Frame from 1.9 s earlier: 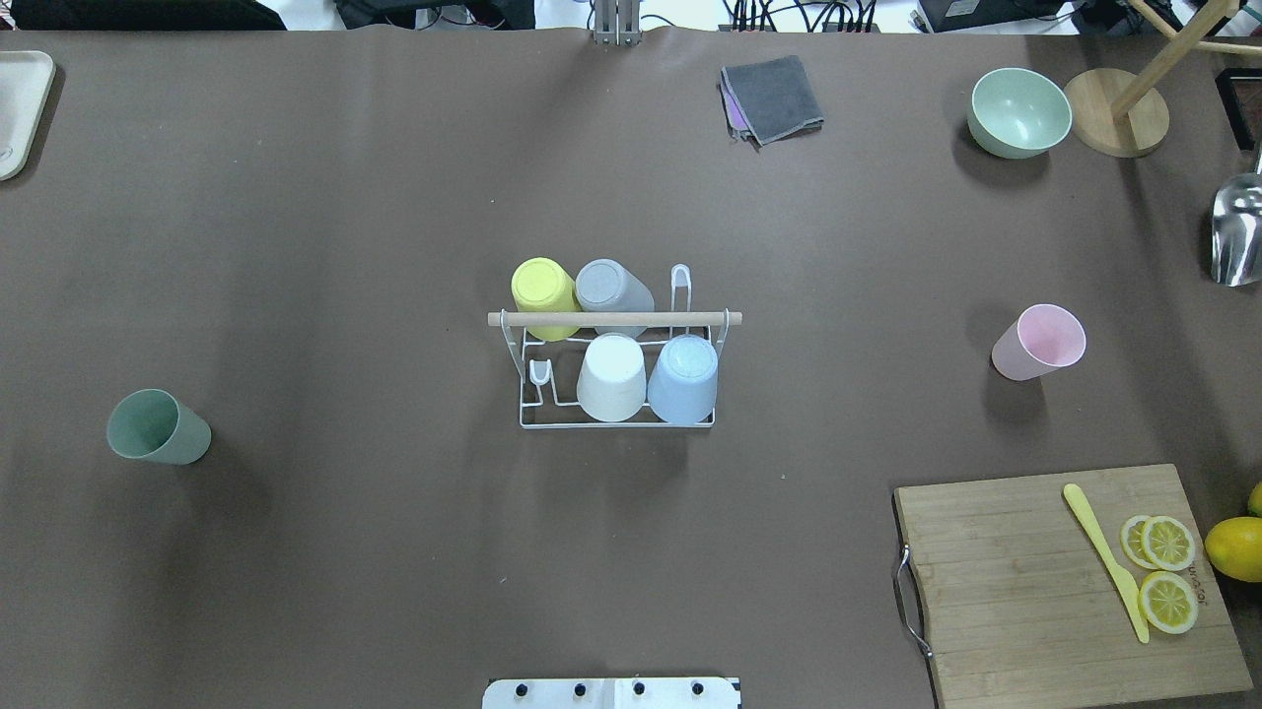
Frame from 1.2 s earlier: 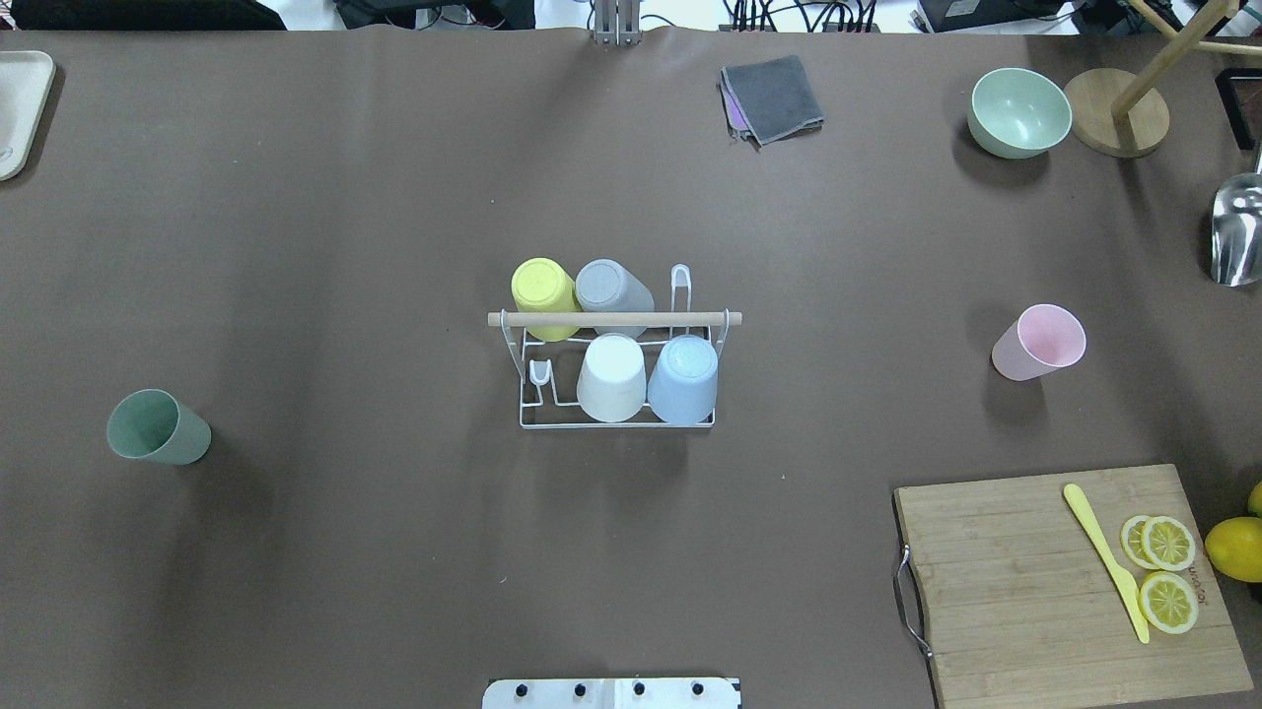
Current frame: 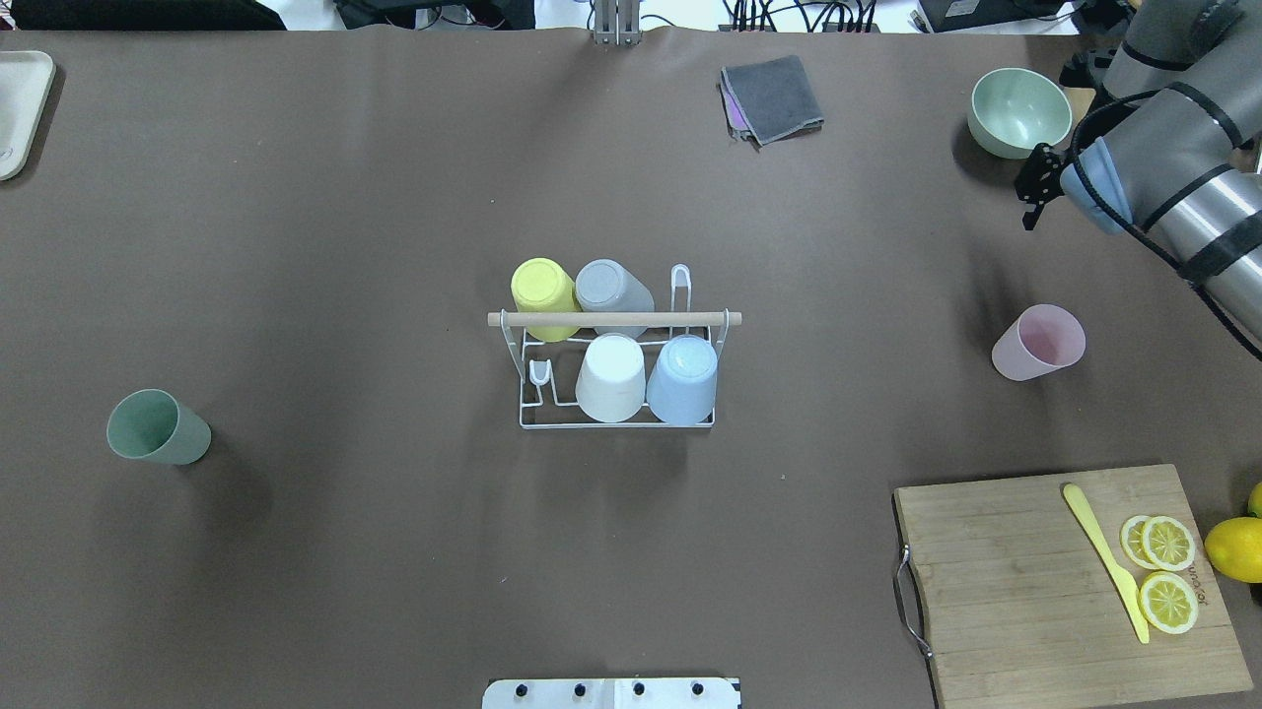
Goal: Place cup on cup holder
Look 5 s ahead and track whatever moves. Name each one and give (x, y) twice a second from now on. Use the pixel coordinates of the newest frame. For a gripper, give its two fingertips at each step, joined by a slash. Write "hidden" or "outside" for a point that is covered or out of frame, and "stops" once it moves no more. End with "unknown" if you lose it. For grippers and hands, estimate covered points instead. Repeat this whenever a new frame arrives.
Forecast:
pink cup: (1039, 343) (1039, 343) (1039, 343) (1039, 343) (1039, 343) (1039, 343) (1039, 343) (1039, 343) (1041, 337) (1053, 303) (1013, 229)
robot's left gripper: outside outside outside outside/(27, 110) (50, 178)/(141, 189) (113, 248)/(195, 264) (126, 313)/(206, 331) (125, 352)/(205, 371) (126, 373)/(203, 394) (117, 390)/(194, 411) (124, 416)/(199, 435)
robot's right gripper: (1030, 224)/(1107, 226) (993, 240)/(1065, 238) (986, 278)/(1055, 283) (983, 284)/(1053, 288) (983, 296)/(1053, 298) (987, 318)/(1057, 319) (985, 336)/(1054, 335) (992, 345)/(1060, 345) (997, 354)/(1057, 353) (1011, 316)/(1062, 317) (978, 232)/(1009, 238)

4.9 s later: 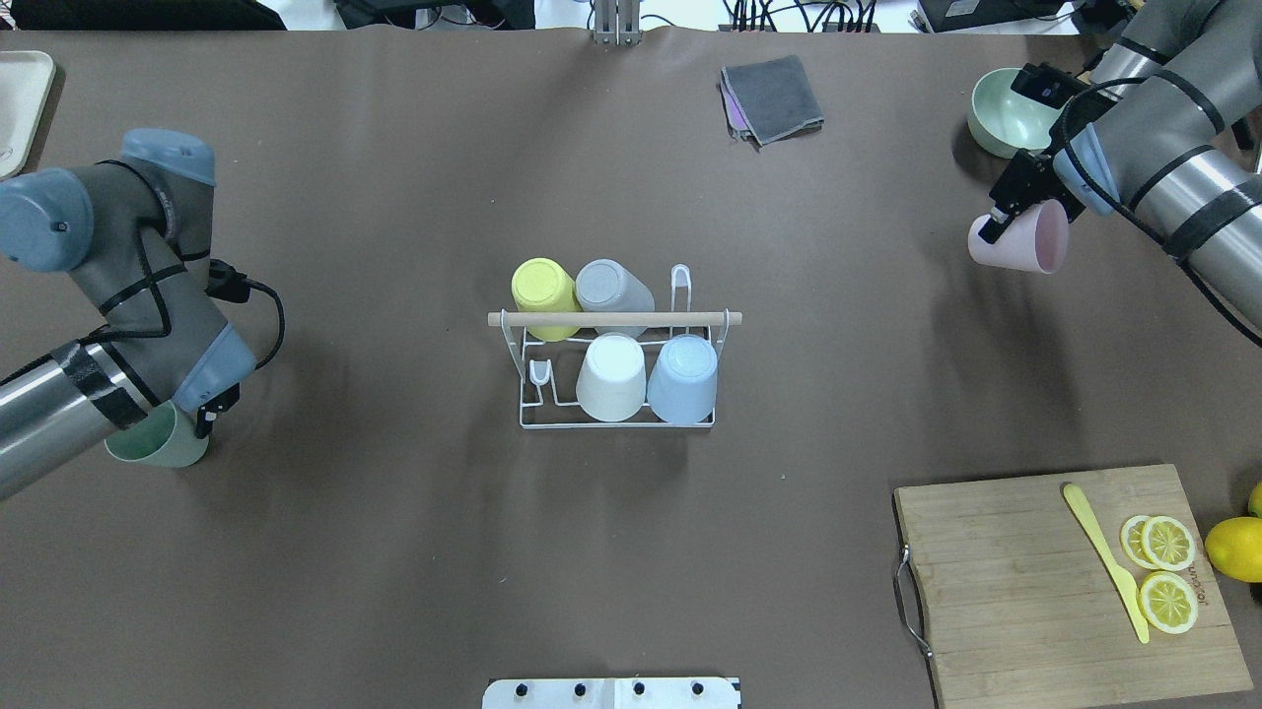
pink cup: (1021, 236) (969, 184) (956, 149) (943, 114) (920, 95) (863, 134) (806, 172) (755, 200) (710, 230) (689, 261) (683, 256)
green cup: (156, 429) (136, 440) (122, 383) (108, 326) (100, 262) (116, 176) (133, 91) hidden hidden hidden (409, 49)
robot's left gripper: (123, 411)/(200, 430) (126, 446)/(183, 459) (124, 439)/(180, 450) (118, 357)/(176, 361) (94, 266)/(151, 266) (124, 193)/(178, 187) (132, 81)/(182, 70) outside outside outside (375, 10)/(430, 7)
robot's right gripper: (987, 243)/(1020, 248) (933, 178)/(949, 191) (912, 138)/(911, 152) (924, 92)/(899, 102) (921, 92)/(886, 73) (869, 155)/(838, 112) (807, 196)/(776, 148) (751, 212)/(717, 161) (710, 260)/(674, 209) (690, 290)/(653, 240) (682, 284)/(646, 233)

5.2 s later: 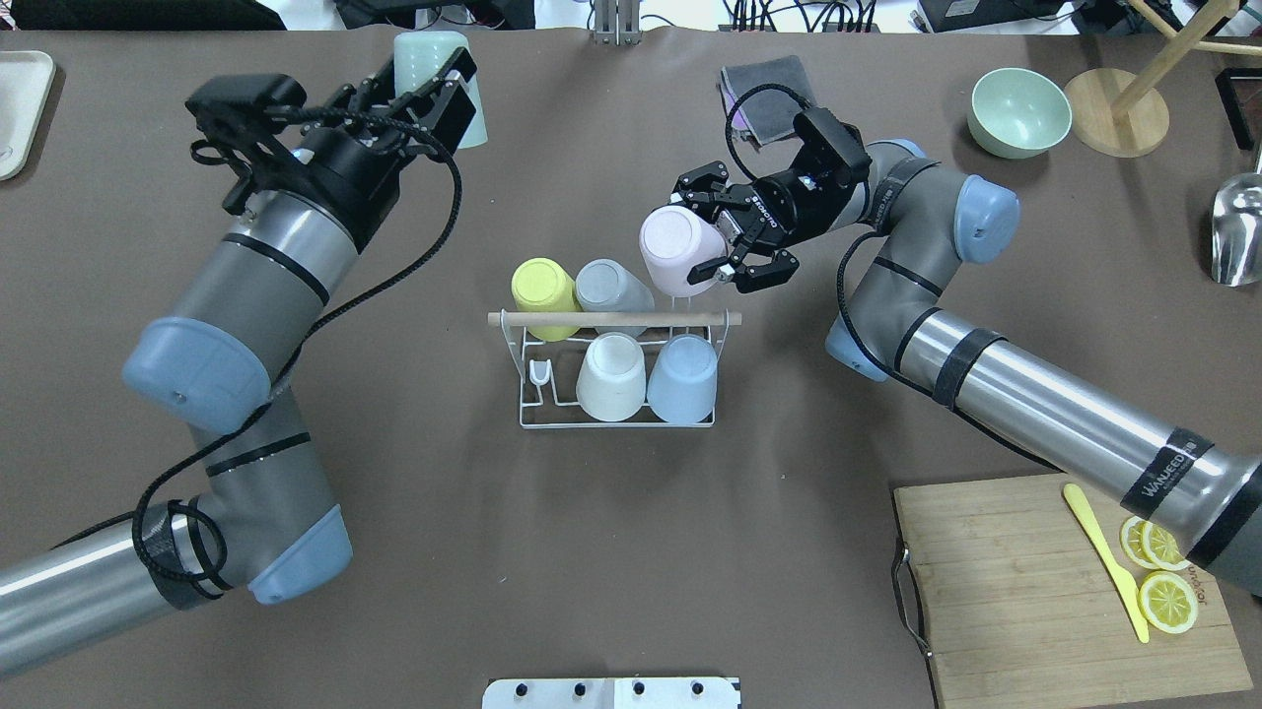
pink cup: (684, 252) (684, 267) (684, 277) (684, 285) stops
green cup: (440, 93) (491, 206) (505, 254) (513, 288) (520, 323) (522, 329) (529, 346) (543, 390) stops
robot's left gripper: (413, 67)/(470, 67) (469, 188)/(525, 193) (490, 266)/(548, 272) (495, 294)/(553, 301) (495, 301)/(552, 308) (495, 305)/(551, 312) (497, 308)/(554, 316) (476, 308)/(555, 318) (454, 265)/(535, 272) (406, 113)/(489, 127) (282, 76)/(362, 90)
robot's right gripper: (684, 280)/(649, 228) (690, 275)/(654, 220) (722, 247)/(677, 176) (764, 166)/(716, 123) (816, 64)/(783, 99) (840, 65)/(863, 143) (824, 181)/(886, 229) (858, 291)/(923, 305) (961, 303)/(1011, 295) (1102, 280)/(1145, 260) outside

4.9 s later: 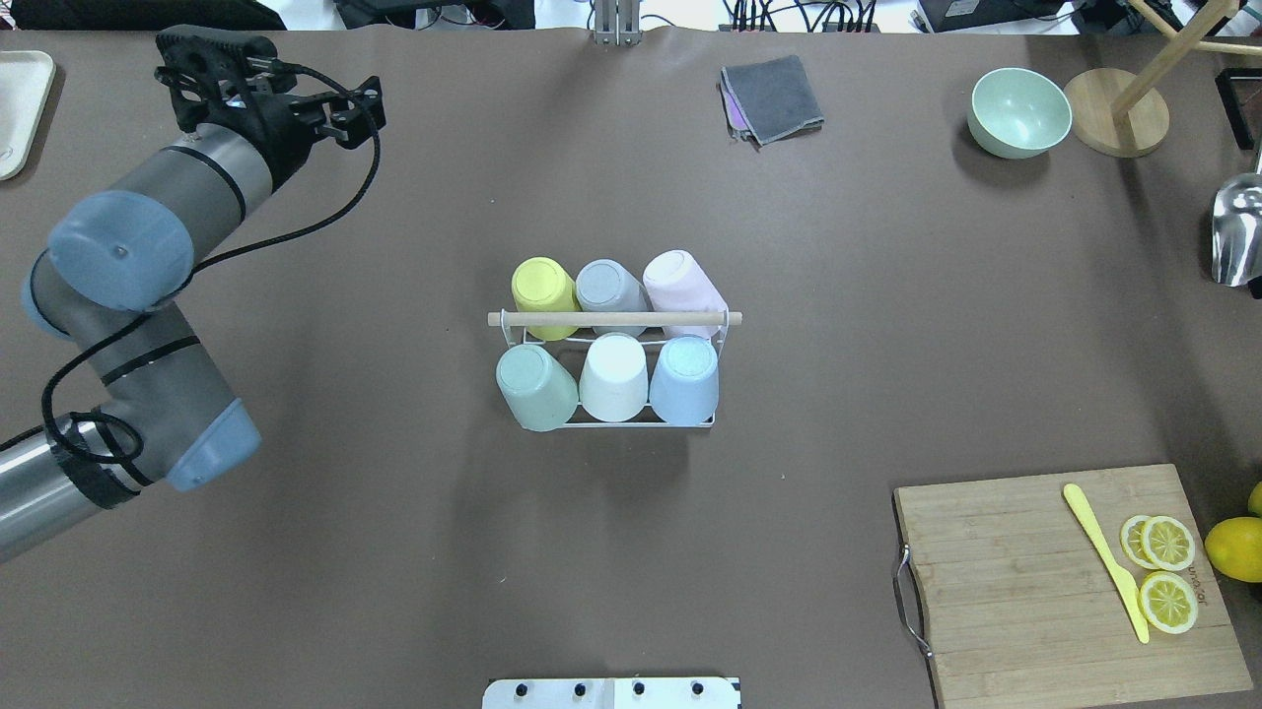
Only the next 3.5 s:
robot's left gripper: (301, 71)/(380, 85) (195, 128)/(275, 141) (105, 194)/(182, 203) (1, 241)/(75, 251) outside outside stops
robot's right gripper: (1248, 287)/outside outside outside outside outside outside outside outside

